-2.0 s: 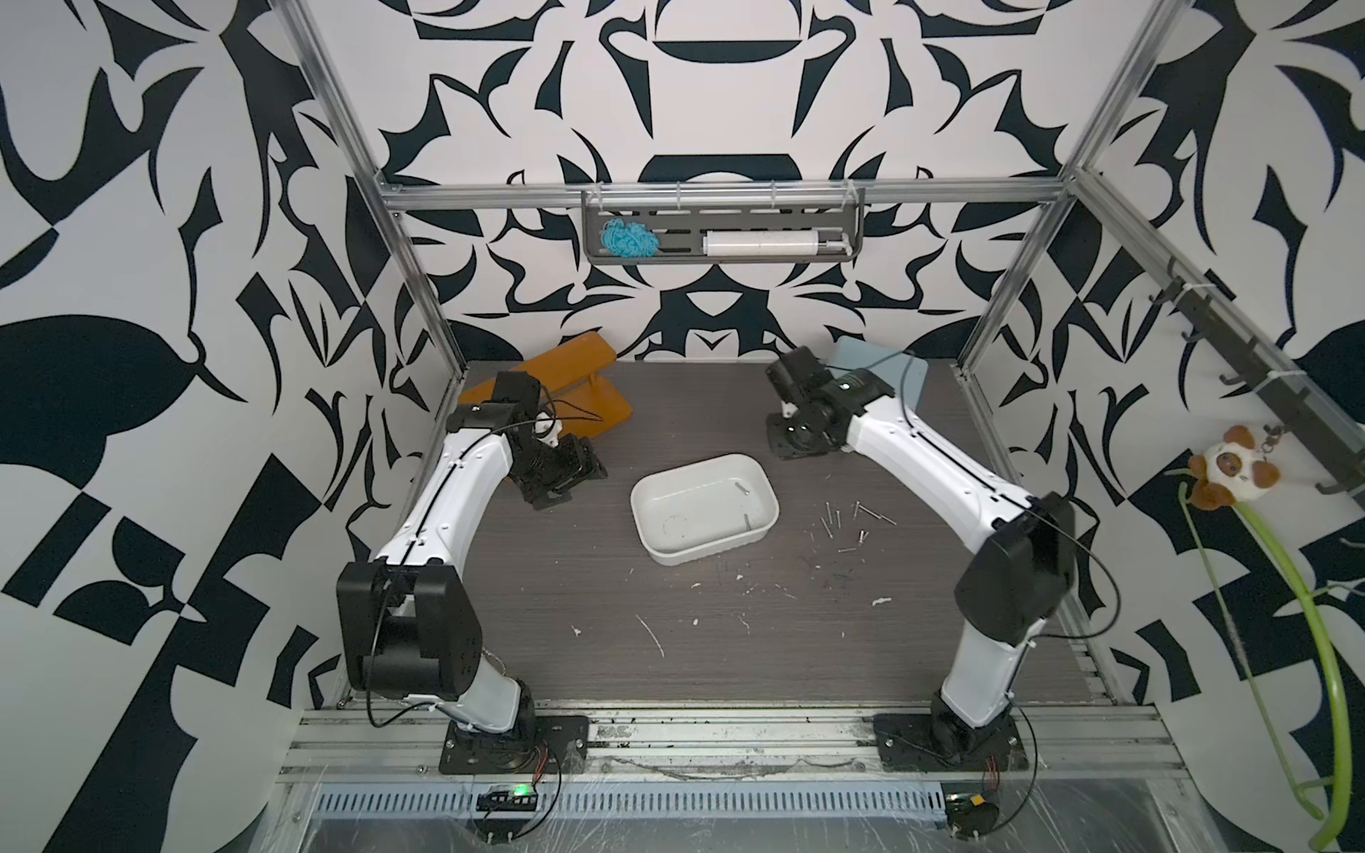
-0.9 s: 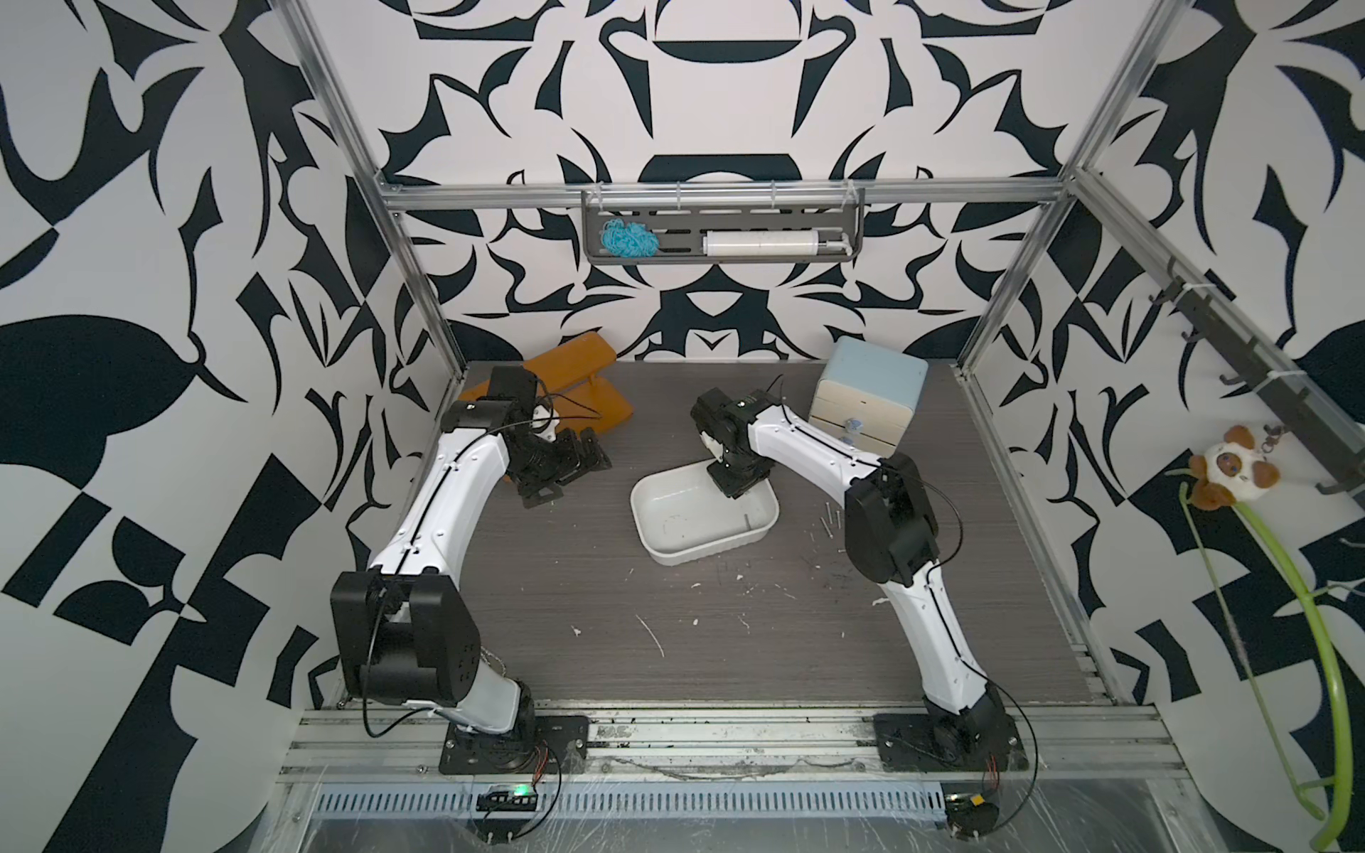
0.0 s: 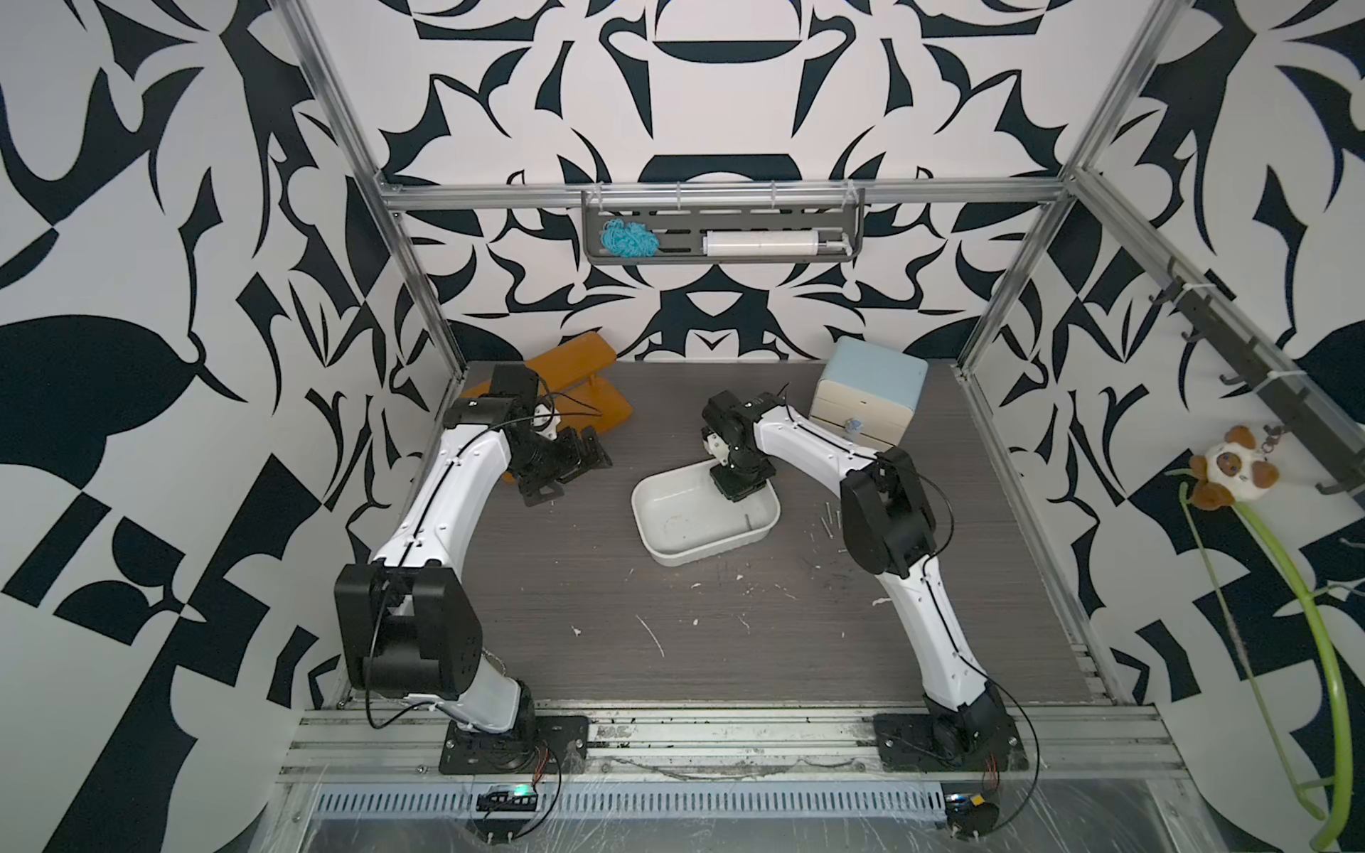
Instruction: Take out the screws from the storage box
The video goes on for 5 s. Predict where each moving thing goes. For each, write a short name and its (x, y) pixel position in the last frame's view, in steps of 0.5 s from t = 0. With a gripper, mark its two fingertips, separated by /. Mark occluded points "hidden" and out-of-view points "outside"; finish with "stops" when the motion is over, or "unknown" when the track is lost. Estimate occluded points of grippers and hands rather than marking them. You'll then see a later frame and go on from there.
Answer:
robot's left gripper: (562, 491)/(608, 465) (563, 491)/(609, 465) (564, 491)/(610, 465) (566, 492)/(611, 466) (567, 492)/(612, 466) (567, 492)/(612, 466) (567, 492)/(612, 466) (567, 493)/(612, 466) (567, 493)/(612, 466) (632, 459)/(680, 453) (690, 491)/(722, 501)
robot's right gripper: (732, 501)/(739, 497) (733, 499)/(734, 499) (726, 499)/(742, 496) (714, 490)/(729, 491) (720, 489)/(734, 490) (723, 473)/(737, 473) (738, 493)/(750, 492) (739, 497)/(746, 496) (740, 494)/(743, 493) (846, 490)/(849, 491) (854, 519)/(868, 519)

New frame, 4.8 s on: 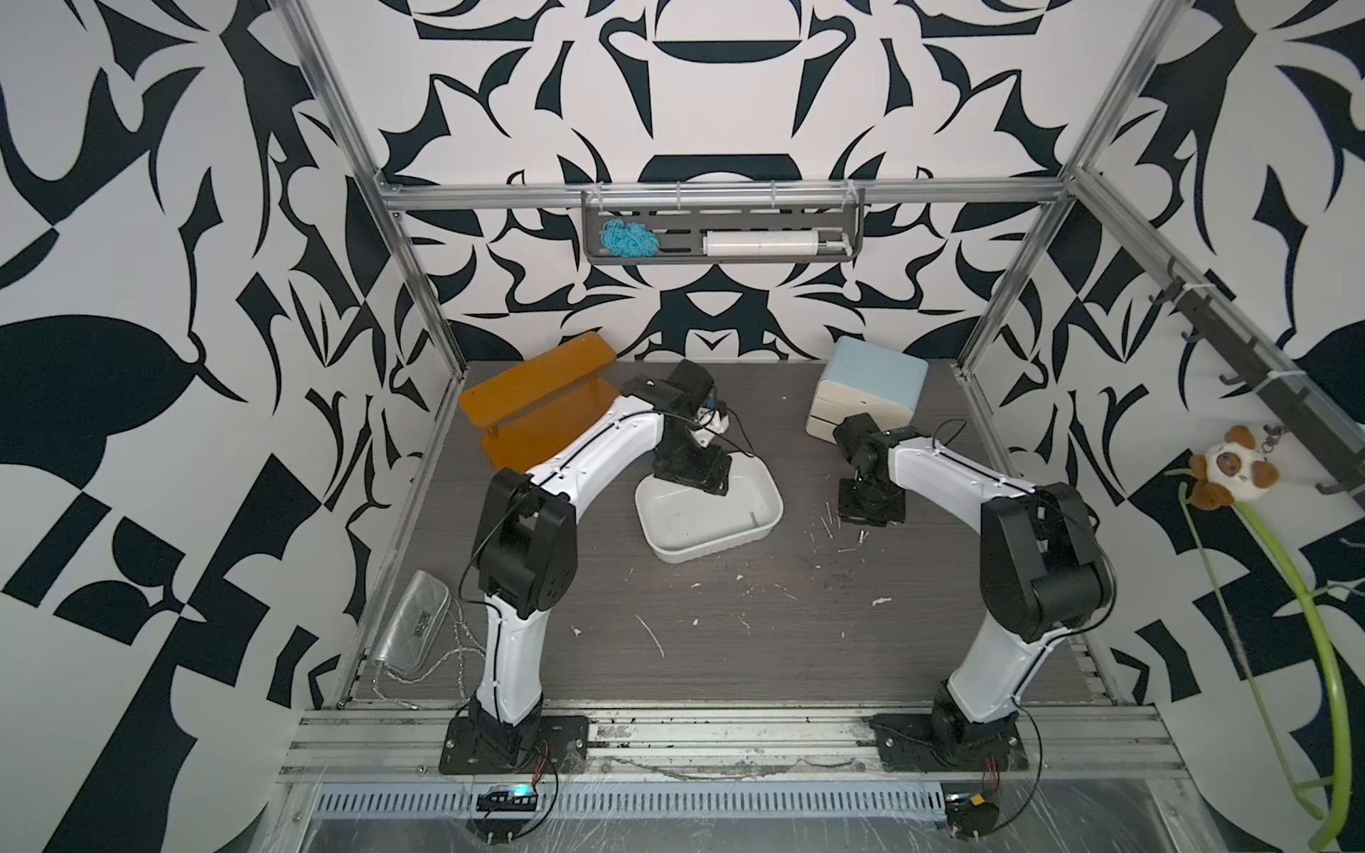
robot's left gripper: (689, 480)/(721, 489) (693, 492)/(728, 500) (723, 481)/(763, 483) (722, 511)/(761, 501) (722, 520)/(755, 510) (730, 539)/(760, 535) (733, 549)/(765, 546) (744, 547)/(771, 546) (749, 553)/(751, 553) (729, 431)/(730, 430) (619, 476)/(620, 475)
robot's right gripper: (864, 521)/(866, 521) (842, 488)/(864, 487) (841, 477)/(861, 476) (851, 417)/(875, 421) (856, 412)/(887, 418) (855, 427)/(887, 432) (850, 433)/(882, 438) (849, 433)/(881, 438) (847, 433)/(879, 437) (831, 420)/(862, 422) (754, 479)/(778, 471)

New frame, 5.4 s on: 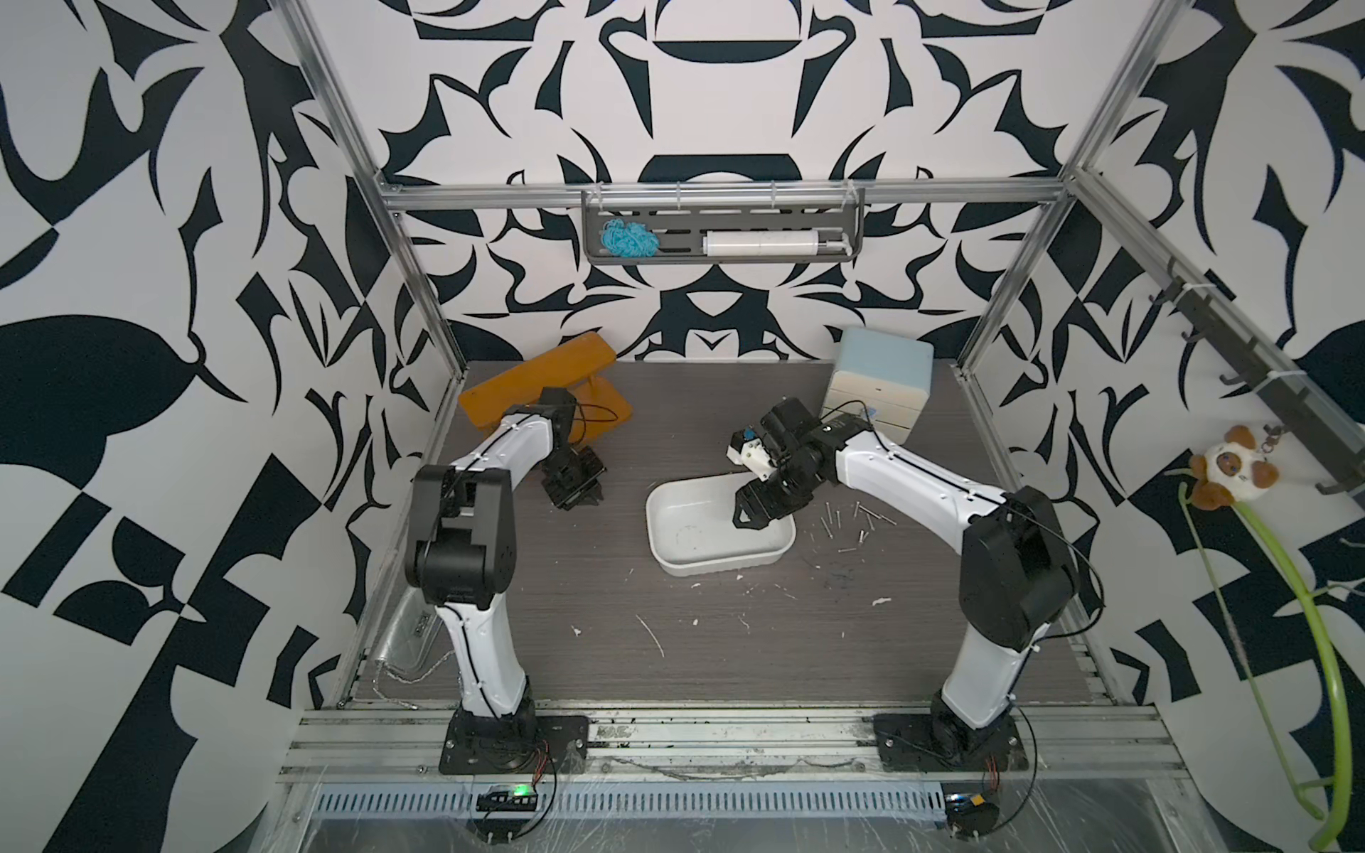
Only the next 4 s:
robot's left gripper: (599, 500)/(600, 499) (597, 519)/(609, 512) (580, 493)/(624, 474) (579, 448)/(625, 430) (574, 420)/(622, 404) (489, 390)/(544, 369) (486, 510)/(535, 500) (507, 482)/(557, 475) (519, 488)/(568, 486)
robot's right gripper: (737, 522)/(761, 510) (754, 537)/(780, 527) (741, 499)/(767, 485) (751, 490)/(780, 471) (751, 492)/(782, 473) (864, 439)/(918, 444) (895, 498)/(950, 509) (867, 484)/(918, 484) (864, 501)/(915, 499)

